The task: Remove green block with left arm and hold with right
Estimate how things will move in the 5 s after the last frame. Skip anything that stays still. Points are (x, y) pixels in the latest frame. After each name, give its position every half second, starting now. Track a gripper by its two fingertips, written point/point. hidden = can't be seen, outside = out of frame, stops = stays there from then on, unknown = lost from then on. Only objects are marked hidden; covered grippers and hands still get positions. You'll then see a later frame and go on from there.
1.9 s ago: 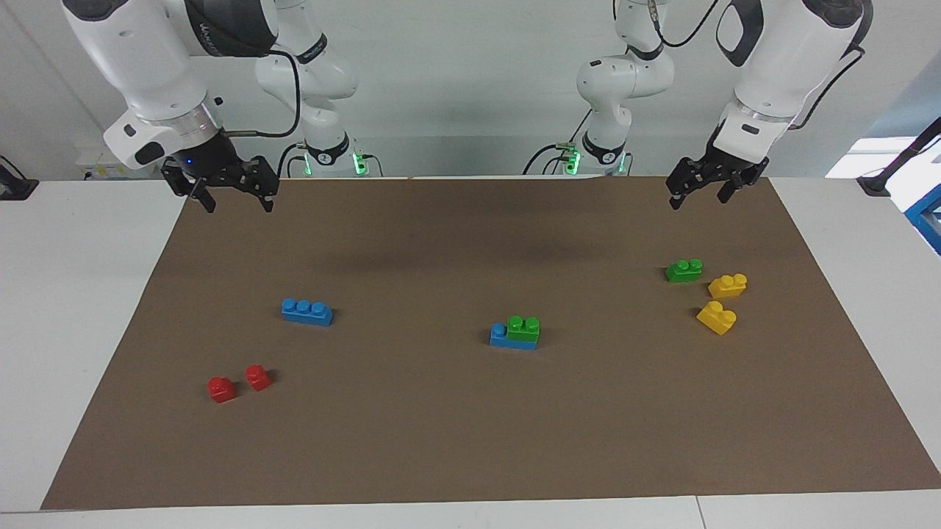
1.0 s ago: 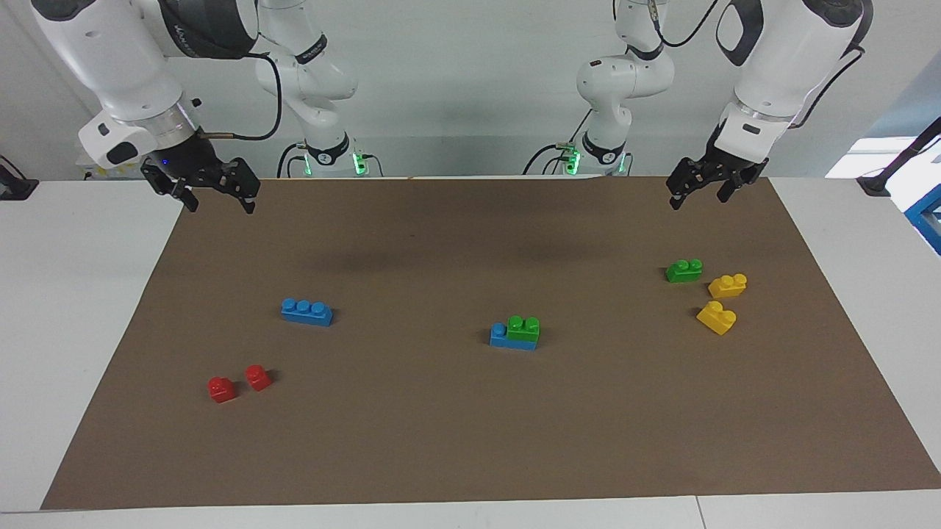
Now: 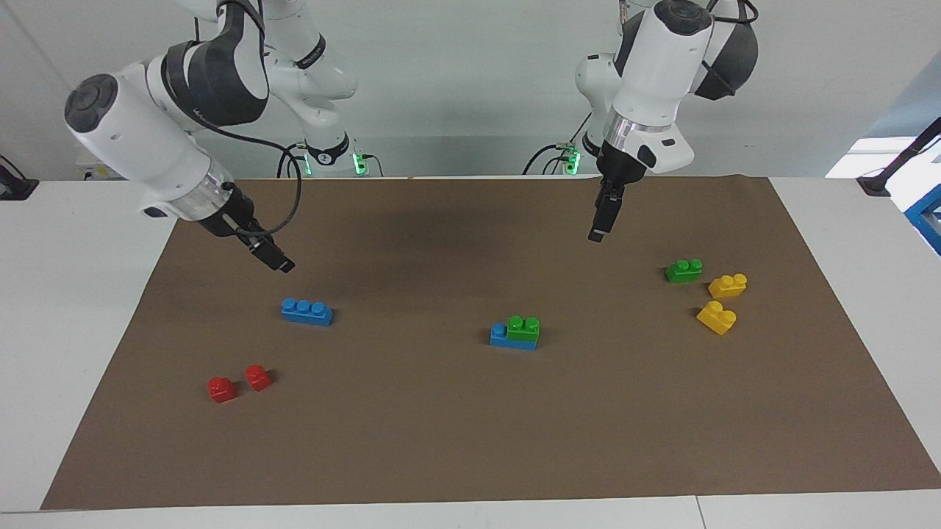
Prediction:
robot's left gripper: (596, 240)/(600, 209) (556, 278)/(553, 244) (536, 304)/(534, 268) (539, 332)/(532, 295) (536, 342)/(528, 305) (534, 345)/(525, 308) (534, 344)/(525, 308) (532, 343)/(523, 307) (536, 344)/(527, 308) stops
robot's right gripper: (272, 243)/(291, 269) (361, 272)/(362, 307) (406, 288)/(404, 324) (444, 297)/(443, 332) (460, 303)/(460, 337) (475, 303)/(475, 336) (491, 309)/(491, 341) (496, 310)/(495, 343) (492, 315)/(491, 348) (499, 314)/(498, 347) (512, 315)/(514, 347)

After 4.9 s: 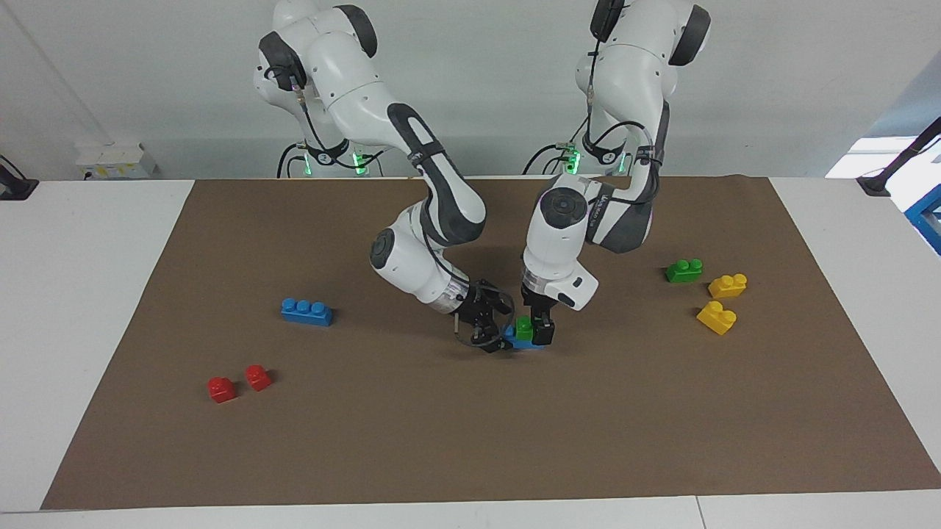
green block: (529, 328) (531, 329) (529, 329) (528, 329) (529, 329) (531, 328) (545, 314) (603, 298) (657, 285) (662, 298) (659, 309)
long blue block: (522, 339) (522, 339) (520, 340) (520, 341) (521, 340) (522, 340) (521, 341) (439, 346) (355, 351) (328, 354) (329, 360)
robot's left gripper: (538, 343)/(529, 307) (544, 343)/(534, 307) (544, 343)/(534, 307) (544, 343)/(534, 308) (539, 341)/(531, 311) (539, 339)/(535, 325) (558, 324)/(553, 310) (600, 293)/(597, 279) (666, 297)/(668, 284) (677, 307)/(681, 296) (665, 323)/(669, 312)
robot's right gripper: (509, 315)/(509, 347) (513, 321)/(514, 351) (513, 336)/(513, 349) (510, 338)/(510, 351) (510, 338)/(510, 351) (511, 337)/(511, 350) (512, 339)/(512, 353) (456, 348)/(456, 363) (347, 349)/(346, 365) (318, 353)/(317, 368) (325, 358)/(324, 373)

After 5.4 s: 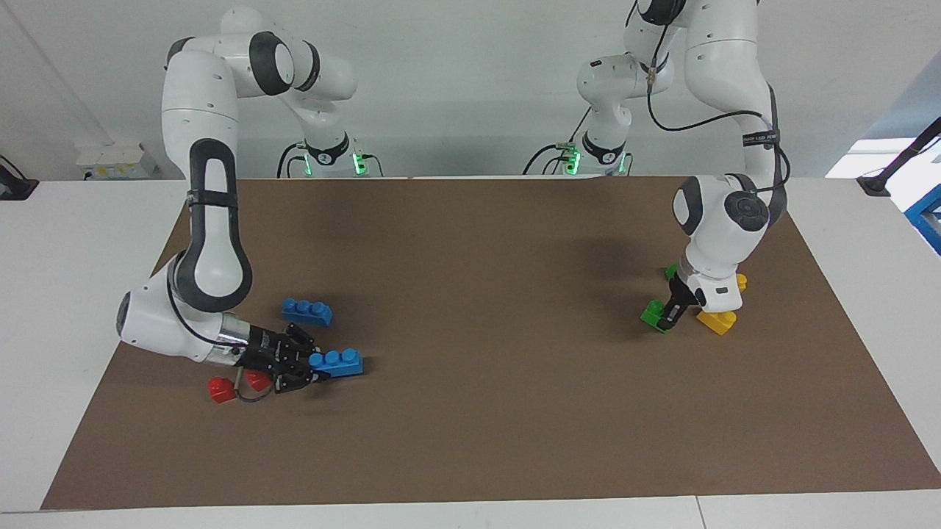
robot's left gripper: (663, 327)/(668, 317) (665, 326)/(672, 317) (667, 326)/(676, 316) (667, 329)/(688, 307) (687, 312)/(715, 290) (699, 266)/(740, 254) (698, 216)/(744, 206) (681, 207)/(727, 200) stops
robot's right gripper: (330, 362)/(329, 377) (330, 364)/(328, 379) (330, 363)/(328, 380) (332, 350)/(326, 390) (317, 339)/(309, 380) (318, 327)/(312, 368) (323, 327)/(319, 367) (330, 327)/(325, 368) (333, 320)/(329, 360) (334, 292)/(329, 334) (319, 273)/(315, 315)

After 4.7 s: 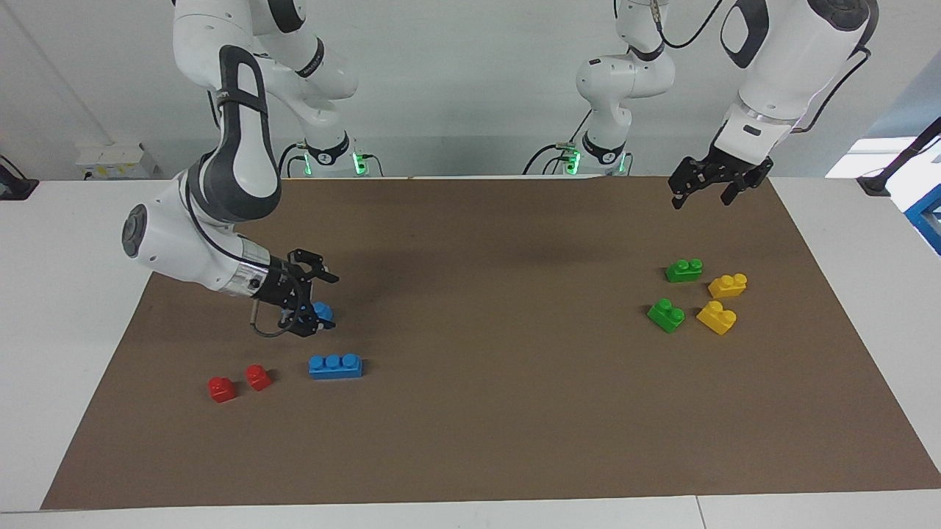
robot's right gripper: (336, 283)/(332, 325) (318, 276)/(314, 318) (290, 273)/(292, 311) (240, 229)/(263, 251) (202, 196)/(249, 197) (215, 193)/(263, 192) (243, 186)/(295, 186) (228, 178)/(281, 181) (213, 177)/(265, 184) (204, 181)/(256, 187) (188, 181)/(241, 187)

